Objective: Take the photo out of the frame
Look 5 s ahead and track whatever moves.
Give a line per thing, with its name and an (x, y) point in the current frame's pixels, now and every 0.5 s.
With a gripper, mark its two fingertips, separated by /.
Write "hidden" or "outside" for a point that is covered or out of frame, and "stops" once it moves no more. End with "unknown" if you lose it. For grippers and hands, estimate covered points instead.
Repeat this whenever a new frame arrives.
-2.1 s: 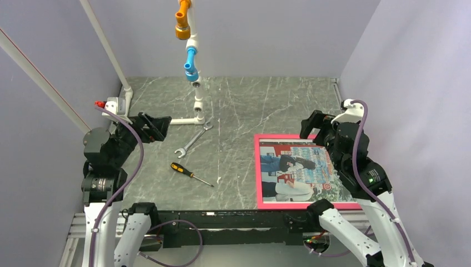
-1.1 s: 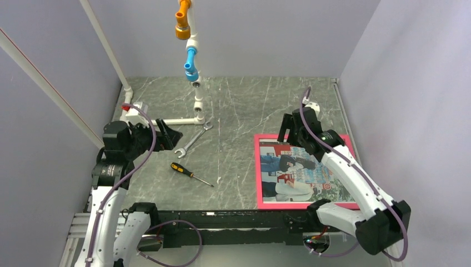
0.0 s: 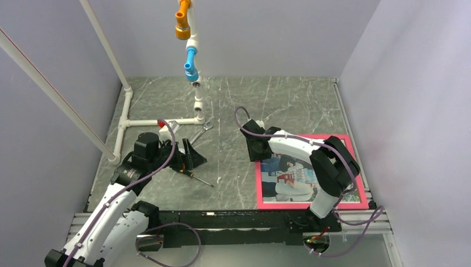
pink picture frame with photo: (307, 170) (304, 164) (289, 150) (273, 142) (269, 142) (269, 142) (269, 142) (266, 139) (262, 137) stops
robot's left gripper: (192, 159)/(206, 160) (192, 159)/(207, 160) (186, 164)/(201, 165) (184, 171)/(199, 170) (194, 171)/(208, 168) (201, 173)/(215, 171) (206, 171)/(220, 172) (222, 172)/(237, 177) (243, 172)/(259, 180) (254, 171)/(270, 182) (261, 172)/(278, 188)
robot's right gripper: (254, 160)/(262, 158) (254, 160)/(258, 158) (244, 160)/(247, 157) (234, 173)/(236, 168) (263, 145)/(284, 147) (296, 161)/(307, 169) (295, 163)/(299, 166) (291, 155)/(295, 157) (285, 153)/(299, 158) (288, 160)/(291, 162) (290, 161)/(292, 162)

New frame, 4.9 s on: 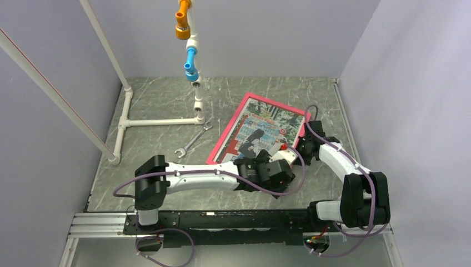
pink picture frame with photo: (261, 137) (260, 137) (260, 138) (260, 137) (259, 135) (264, 129) (269, 131) (274, 135) (278, 140) (275, 141) (279, 137)
robot's left gripper: (261, 171)/(279, 186) (261, 176)/(278, 193) (264, 178)/(273, 196) (267, 178)/(268, 185) (265, 177)/(265, 180) (265, 166)/(267, 170) (251, 151)/(255, 155) (237, 138)/(242, 141) (237, 155)/(240, 155) (229, 162)/(231, 160) (238, 159)/(240, 157)
robot's right gripper: (290, 161)/(292, 162) (290, 161)/(292, 163) (289, 162)/(291, 163) (288, 161)/(290, 162) (289, 138)/(300, 144) (312, 124)/(326, 131) (317, 124)/(329, 132) (314, 126)/(326, 134) (311, 129)/(323, 136) (308, 132)/(320, 139) (306, 133)/(318, 140)

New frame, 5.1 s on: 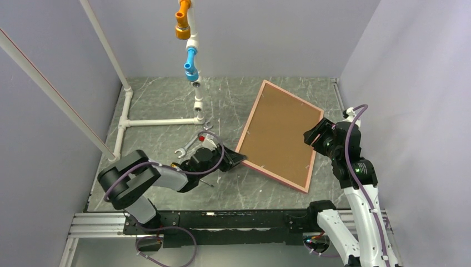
pink picture frame with photo: (282, 135) (284, 138) (286, 141) stops
black and yellow screwdriver: (191, 174) (191, 174) (191, 174) (191, 174) (191, 174) (191, 174) (191, 174) (189, 178) (188, 182) (199, 178) (209, 177)
robot's left gripper: (244, 159)/(246, 157) (255, 162)/(257, 160) (252, 163)/(254, 161) (237, 172)/(246, 167) (202, 172)/(219, 164) (174, 183)/(190, 170) (175, 178)/(189, 163) (178, 175)/(182, 171) (178, 177)/(182, 173) (205, 156)/(208, 156) (222, 162)/(223, 165)
robot's right gripper: (306, 133)/(318, 140) (306, 134)/(318, 141) (304, 136)/(316, 142) (301, 138)/(314, 144) (287, 143)/(306, 152) (271, 146)/(286, 151) (261, 153)/(276, 155) (260, 152)/(276, 153) (255, 157)/(272, 157) (243, 157)/(257, 158) (230, 149)/(235, 151)

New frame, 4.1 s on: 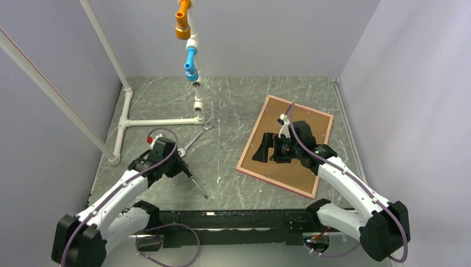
black and yellow screwdriver: (191, 178) (202, 178) (212, 177) (223, 177) (224, 171) (225, 168) (221, 168) (219, 168) (221, 172) (222, 176) (224, 177)
robot's left gripper: (183, 169)/(187, 166) (211, 155)/(214, 156) (225, 164)/(225, 167) (227, 165)/(227, 167) (225, 168)/(228, 175) (229, 177)/(229, 177) (221, 173)/(221, 173) (218, 174)/(218, 174) (219, 177)/(219, 177) (219, 184)/(219, 184) (217, 182)/(217, 184)
robot's right gripper: (253, 158)/(269, 158) (240, 153)/(250, 154) (225, 150)/(229, 151) (219, 157)/(219, 157) (227, 145)/(229, 145) (230, 146)/(232, 145) (227, 146)/(240, 139) (228, 159)/(235, 158) (226, 169)/(231, 169) (227, 174)/(231, 173) (226, 178)/(229, 178)

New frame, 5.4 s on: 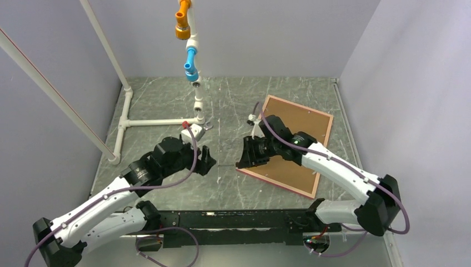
black and yellow screwdriver: (240, 164) (265, 159) (274, 156) (273, 155) (272, 154) (272, 153) (269, 155) (270, 152) (272, 151) (269, 153) (268, 155)
robot's left gripper: (203, 153)/(216, 161) (227, 164)/(238, 167) (238, 163)/(246, 165) (238, 162)/(246, 164) (239, 163)/(243, 164) (240, 163)/(242, 164) stops
robot's right gripper: (239, 166)/(244, 166) (270, 157)/(276, 157) (265, 155)/(271, 155) (263, 155)/(269, 155) (262, 153)/(267, 154) (260, 155)/(266, 155) (259, 156)/(265, 156) (267, 151)/(274, 151) (265, 146)/(272, 146) (259, 154)/(265, 154) (259, 156)/(265, 156)

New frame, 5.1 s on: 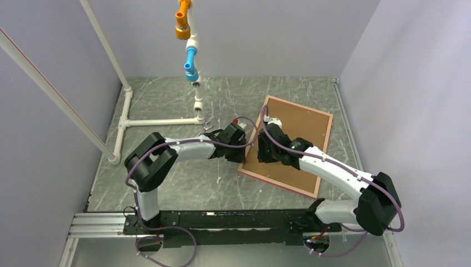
pink picture frame with photo: (288, 145) (288, 145) (288, 145) (286, 146) (280, 150) stops
black and yellow screwdriver: (268, 156) (266, 156) (264, 156) (271, 149) (272, 138) (268, 132) (264, 129) (261, 124) (265, 121) (276, 134) (284, 143)
robot's left gripper: (242, 161)/(245, 162) (243, 162)/(245, 162) (243, 162)/(245, 162) (241, 162)/(244, 163) (232, 169)/(234, 169) (229, 169)/(233, 170) (231, 168)/(234, 169) (232, 168)/(235, 168) (232, 168)/(235, 168) (224, 169)/(234, 170) (220, 183)/(231, 179)
robot's right gripper: (259, 157)/(265, 156) (259, 158)/(266, 157) (263, 159)/(269, 158) (270, 146)/(276, 146) (266, 139)/(272, 140) (260, 133)/(266, 134) (258, 132)/(264, 132) (257, 129)/(263, 129) (261, 127)/(267, 127) (271, 135)/(278, 135) (278, 146)/(285, 146)

